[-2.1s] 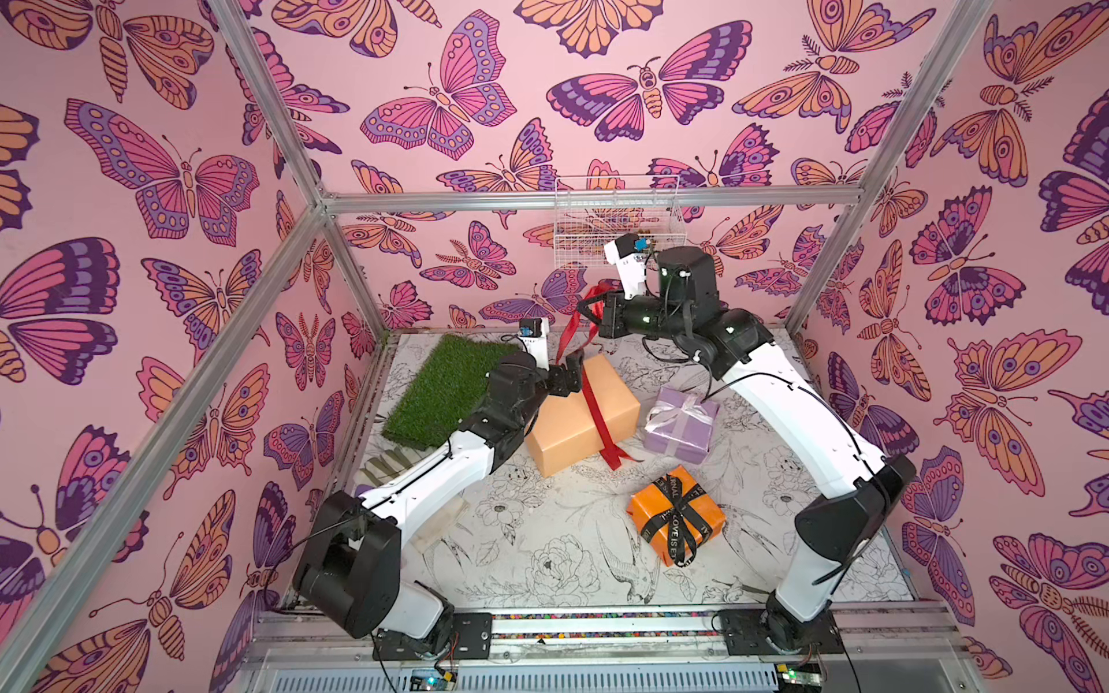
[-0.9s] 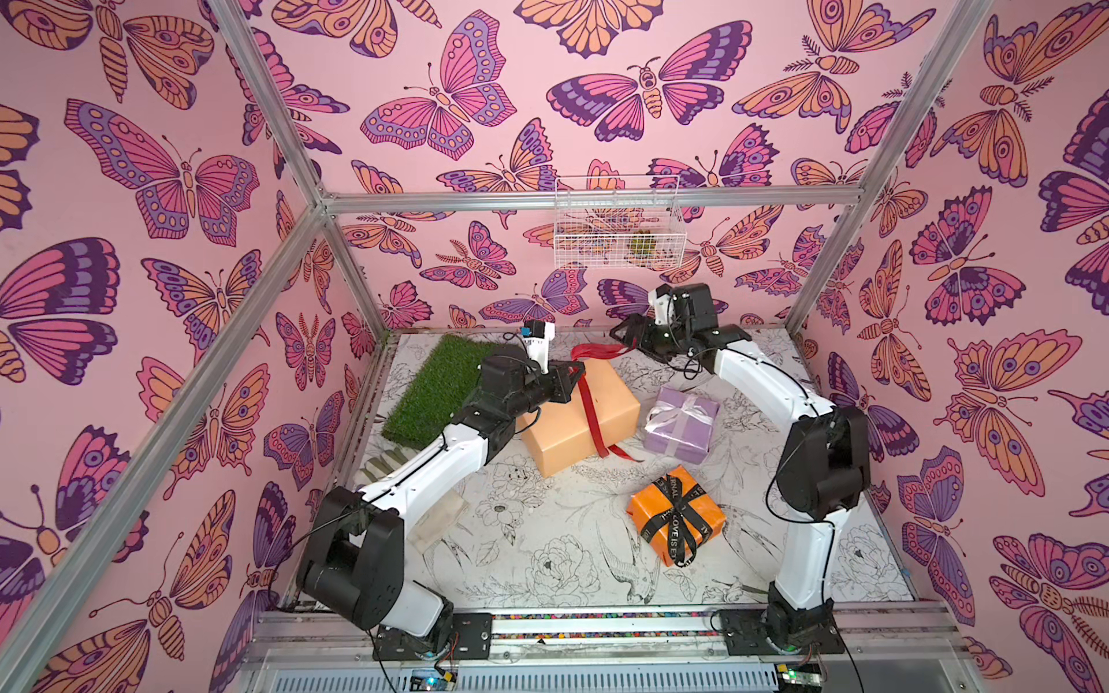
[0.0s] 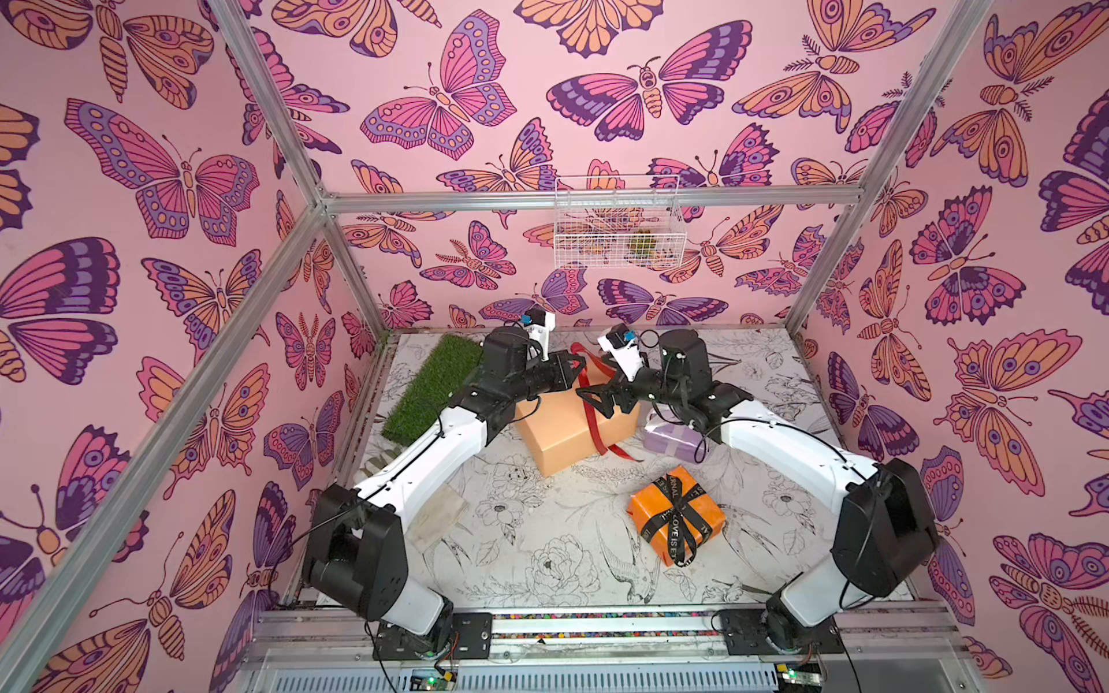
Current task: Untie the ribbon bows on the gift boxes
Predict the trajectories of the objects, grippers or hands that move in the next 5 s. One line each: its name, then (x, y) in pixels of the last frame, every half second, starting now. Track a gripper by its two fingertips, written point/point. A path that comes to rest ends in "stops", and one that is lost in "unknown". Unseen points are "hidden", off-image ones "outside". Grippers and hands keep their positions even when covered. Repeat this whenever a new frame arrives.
red ribbon: (596, 397) (600, 398) (602, 394) (603, 372) (603, 358) (631, 324) (700, 301) (799, 318) (817, 386) (778, 452) (768, 455)
robot's left gripper: (584, 361)/(585, 361) (587, 366)/(588, 366) (557, 370)/(586, 361) (566, 380)/(587, 378) (591, 391)/(591, 391) (590, 393)/(590, 393) (589, 393)/(590, 393) (587, 393)/(591, 393) (578, 389)/(607, 381) (595, 416)/(626, 413) (607, 460)/(641, 460)
robot's right gripper: (577, 390)/(601, 360) (569, 376)/(585, 354) (577, 357)/(577, 357) (578, 332)/(578, 332) (583, 325)/(583, 325) (608, 269)/(608, 269) (723, 210)/(724, 210) (840, 240)/(840, 241) (835, 307)/(836, 307) (750, 403)/(768, 413) (730, 394)/(764, 416)

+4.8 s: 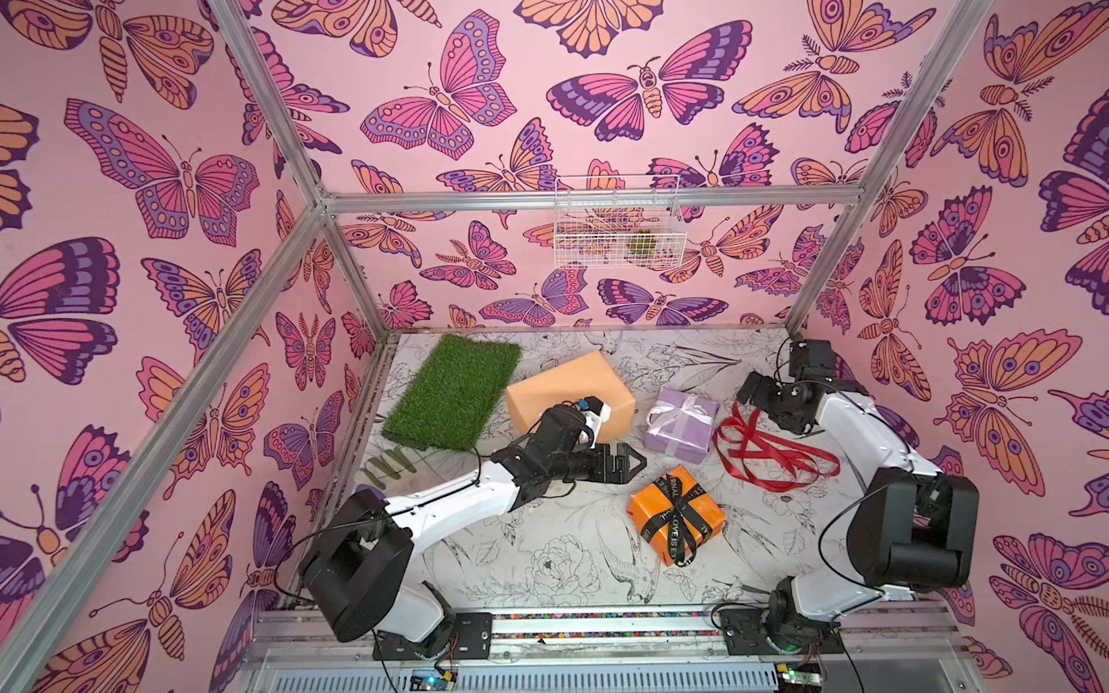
large peach gift box: (570, 404) (569, 393) (567, 364) stops
lilac gift box: (681, 424) (679, 424) (671, 424) (631, 418) (635, 417) (637, 416) (629, 424) (622, 433) stops
white ribbon: (679, 416) (676, 416) (665, 418) (624, 405) (632, 405) (637, 405) (629, 414) (622, 423) stops
robot's left gripper: (610, 461)/(645, 462) (588, 438)/(619, 431) (583, 394)/(612, 388) (578, 404)/(606, 402) (587, 392)/(611, 397) (602, 408)/(615, 413) (606, 407)/(607, 407) (578, 403)/(594, 405) (576, 410)/(592, 411) (584, 418)/(599, 418) (582, 418)/(597, 417)
robot's right gripper: (739, 394)/(776, 415) (711, 400)/(738, 419) (677, 413)/(701, 427) (637, 420)/(661, 428) (666, 393)/(692, 402) (654, 385)/(676, 394) (646, 389)/(665, 398) (641, 416)/(662, 425) (635, 413)/(658, 422) (632, 408)/(645, 414) (639, 404)/(639, 404)

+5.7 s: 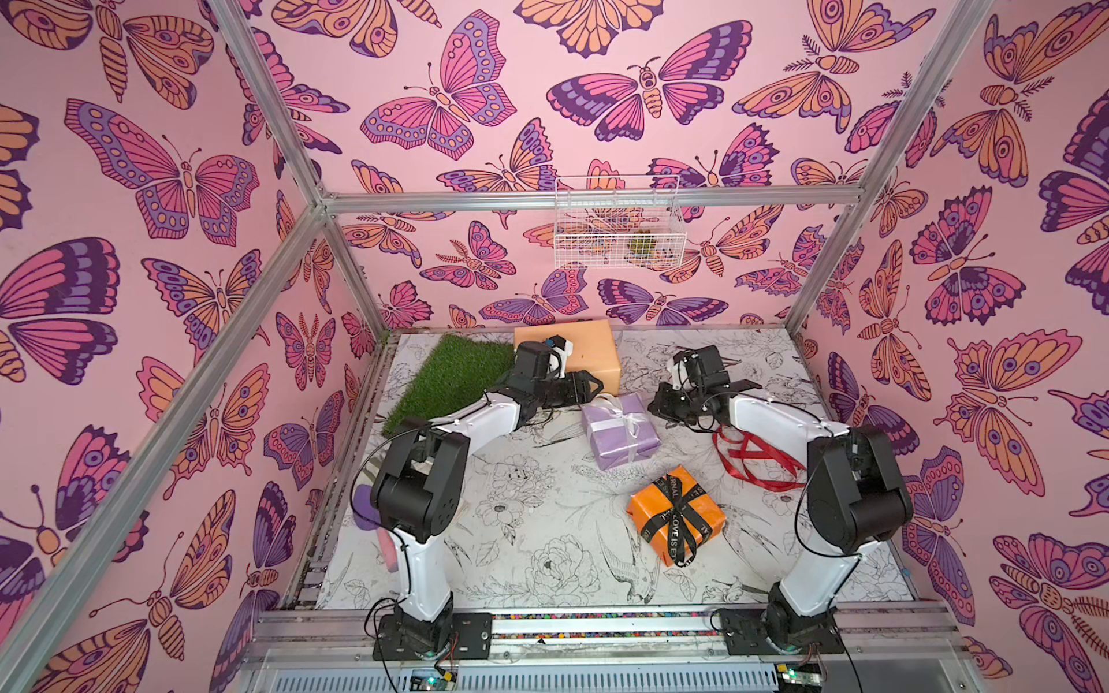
robot's left gripper: (584, 390)/(604, 386) (591, 400)/(612, 397) (585, 423)/(606, 420) (589, 428)/(610, 426) (585, 429)/(608, 426) (573, 413)/(598, 404) (591, 415)/(593, 414) (593, 411)/(598, 409) (594, 436)/(603, 432) stops

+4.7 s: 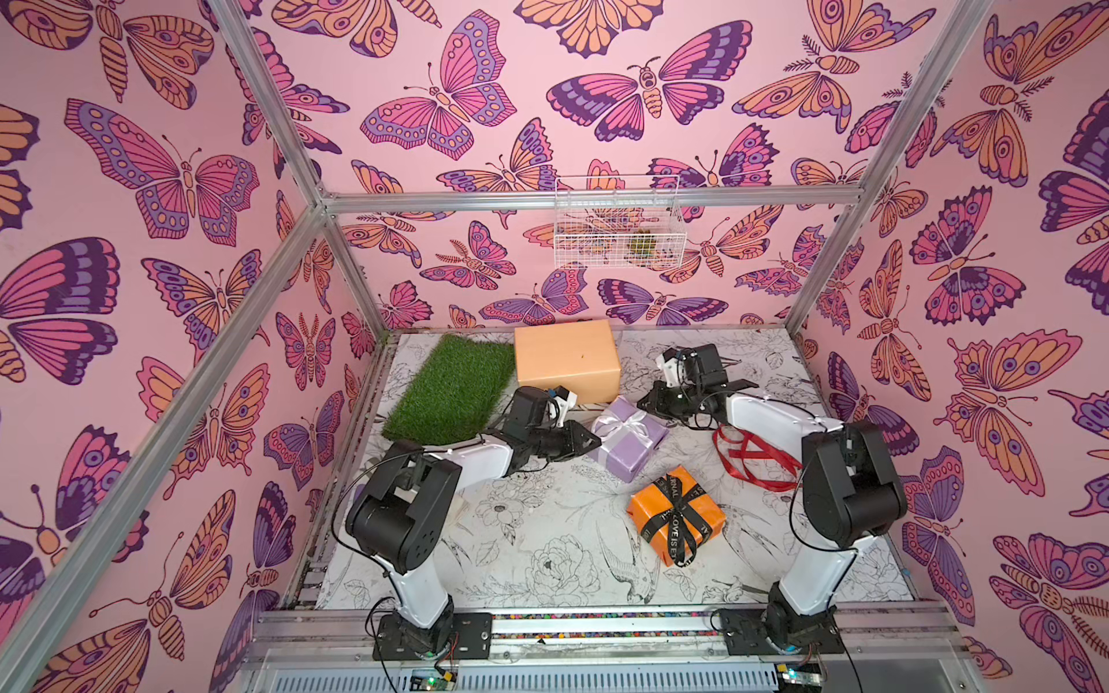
robot's left gripper: (596, 445)/(601, 443) (584, 435)/(589, 433) (581, 428)/(593, 424) (587, 427)/(595, 424) (586, 423)/(587, 423) (581, 420)/(591, 417) (585, 414)/(596, 410) (583, 414)/(597, 411) (587, 403)/(602, 401) (595, 402)/(611, 401) (599, 411)/(599, 411)

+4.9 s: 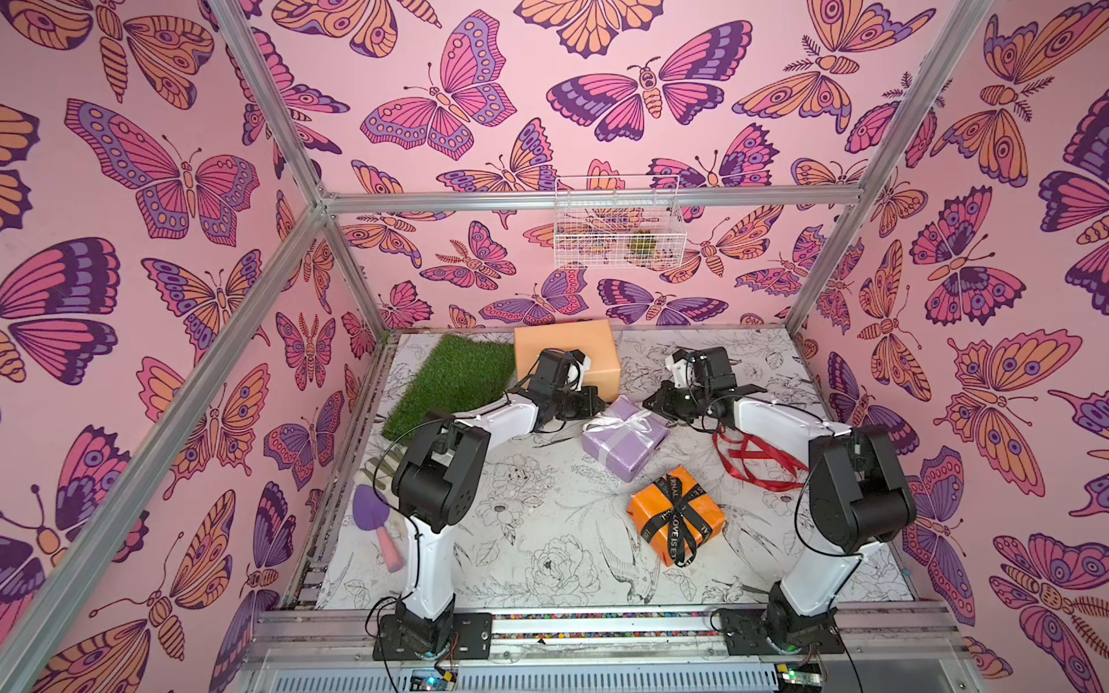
white ribbon: (624, 424) (621, 426) (620, 426) (620, 431) (621, 433) (623, 432) (625, 431) (631, 426) (642, 431) stops
robot's left gripper: (605, 406)/(605, 406) (558, 415)/(558, 415) (520, 412)/(521, 411) (509, 405)/(509, 405) (546, 426)/(579, 420) (583, 447)/(604, 446) (586, 436)/(606, 435) (586, 439)/(605, 438) (588, 441)/(609, 439) (578, 400)/(609, 397) (585, 418)/(614, 415)
robot's right gripper: (643, 403)/(644, 403) (677, 405)/(677, 405) (709, 399)/(710, 399) (729, 399)/(729, 399) (652, 405)/(682, 408) (625, 448)/(639, 441) (630, 443)/(637, 439) (681, 447)/(682, 447) (689, 464)/(714, 467) (652, 419)/(671, 420) (645, 412)/(645, 412)

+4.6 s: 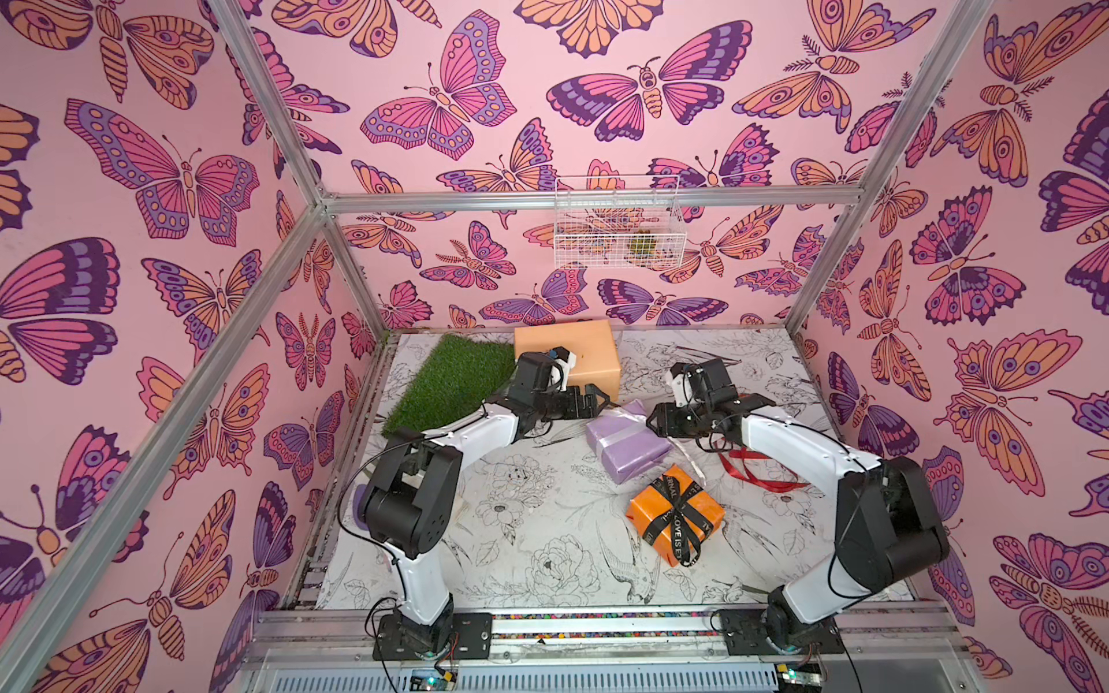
white ribbon: (646, 435) (646, 431) (647, 428) (643, 431) (634, 430) (624, 428) (620, 430) (624, 432) (634, 438) stops
robot's left gripper: (579, 404)/(610, 401) (584, 422)/(614, 418) (582, 437)/(611, 432) (584, 413)/(613, 409) (595, 415)/(615, 412) (594, 440)/(610, 437) (576, 440)/(603, 430) (597, 429)/(607, 424) (603, 439)/(612, 433) (601, 440)/(611, 435) (592, 442)/(616, 432)
robot's right gripper: (647, 422)/(667, 423) (644, 405)/(645, 405) (671, 381)/(671, 381) (668, 399)/(708, 405) (649, 445)/(677, 457) (629, 425)/(652, 440) (642, 402)/(668, 409) (630, 427)/(646, 427) (625, 437)/(640, 435) (628, 441)/(639, 439) (623, 436)/(624, 436)

